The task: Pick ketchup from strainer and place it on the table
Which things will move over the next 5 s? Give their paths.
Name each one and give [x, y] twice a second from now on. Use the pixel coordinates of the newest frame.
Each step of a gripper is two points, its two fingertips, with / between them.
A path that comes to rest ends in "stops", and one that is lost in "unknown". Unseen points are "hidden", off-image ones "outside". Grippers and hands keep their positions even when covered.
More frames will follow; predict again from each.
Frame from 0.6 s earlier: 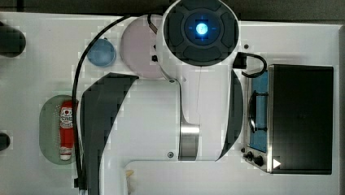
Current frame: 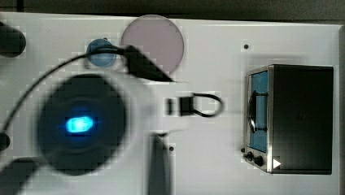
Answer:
red ketchup bottle: hidden [69, 129] [69, 129] [69, 129] [69, 129] [69, 129] [68, 127] [64, 121] [62, 100] [117, 97] [182, 110]
gripper: [161, 118]/[131, 91] [88, 114]/[55, 102] [58, 137]/[27, 135] [58, 126]/[29, 128] [71, 133]/[45, 133] [81, 133]/[57, 133] [76, 131]/[60, 131] [71, 129]/[54, 127] [66, 110]/[46, 104] [127, 95]/[111, 84] [192, 105]/[181, 90]

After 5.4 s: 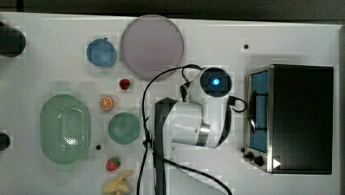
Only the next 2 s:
gripper: [198, 114]/[187, 99] [189, 127]/[174, 109] [193, 97]/[173, 75] [187, 90]/[159, 62] [190, 94]/[163, 67]

